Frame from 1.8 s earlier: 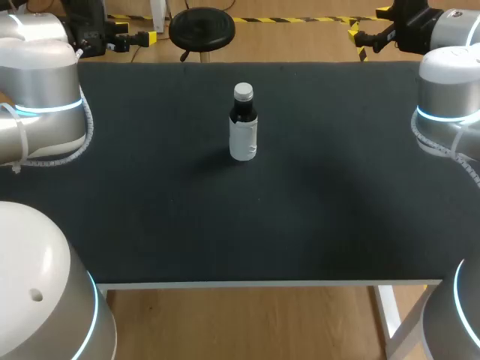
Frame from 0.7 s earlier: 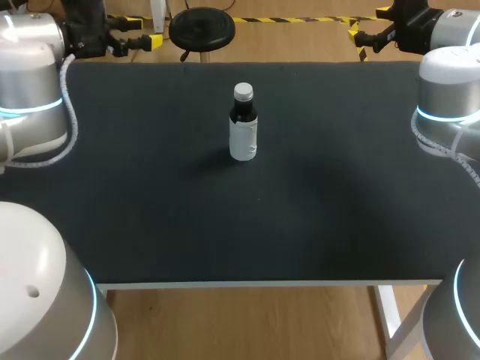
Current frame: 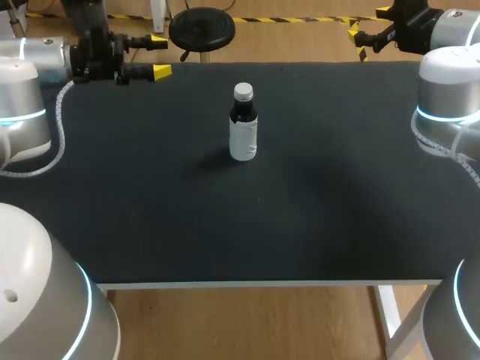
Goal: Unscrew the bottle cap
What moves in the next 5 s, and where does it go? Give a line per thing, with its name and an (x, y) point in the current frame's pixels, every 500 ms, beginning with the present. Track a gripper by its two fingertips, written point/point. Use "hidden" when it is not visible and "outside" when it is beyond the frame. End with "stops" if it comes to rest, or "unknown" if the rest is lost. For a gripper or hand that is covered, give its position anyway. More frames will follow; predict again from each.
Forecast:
robot's left gripper: (169, 43)/(171, 65) (170, 45)/(170, 66) (181, 51)/(179, 74) (210, 78)/(205, 102) (228, 87)/(221, 110) (242, 90)/(233, 113) (253, 92)/(243, 114) (258, 91)/(246, 113) (257, 95)/(249, 109) (251, 94)/(247, 104) (250, 94)/(246, 105)

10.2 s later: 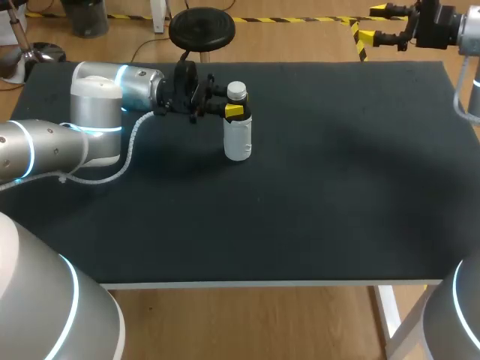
robot's right gripper: (357, 33)/(367, 12) (357, 31)/(369, 12) (356, 32)/(371, 13) (353, 32)/(372, 14) (353, 33)/(371, 15) (353, 32)/(372, 15) (353, 32)/(372, 15) (342, 37)/(362, 19) (319, 50)/(337, 32) (284, 80)/(299, 58) (274, 82)/(291, 62)

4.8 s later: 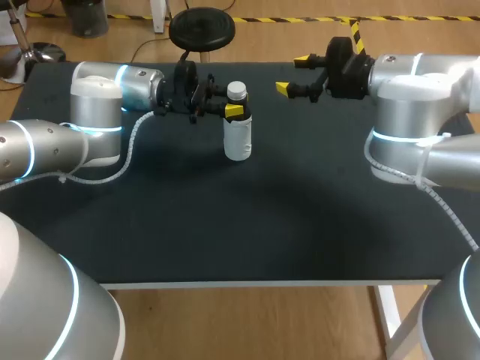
robot's right gripper: (276, 84)/(292, 63) (273, 83)/(291, 63) (270, 82)/(287, 61) (250, 93)/(265, 72) (242, 101)/(257, 79) (224, 103)/(240, 80) (220, 97)/(237, 75) (221, 94)/(238, 73) (222, 91)/(234, 77) (221, 92)/(226, 82) (224, 94)/(225, 83)

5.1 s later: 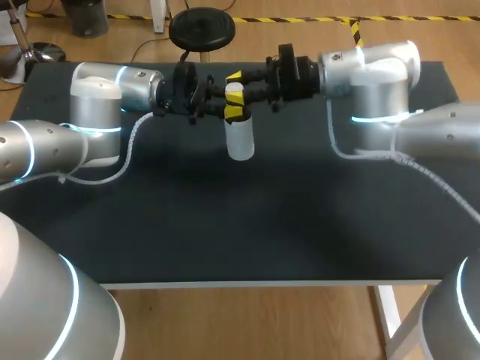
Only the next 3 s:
white bottle cap: (235, 91) (235, 92) (234, 91) (233, 89) (235, 82) (279, 85) (309, 101)
robot's right gripper: (224, 95)/(224, 84) (229, 100)/(223, 88) (233, 100)/(222, 90) (236, 96)/(223, 88) (234, 89)/(220, 82) (281, 89)/(270, 82) (307, 105)/(301, 98)

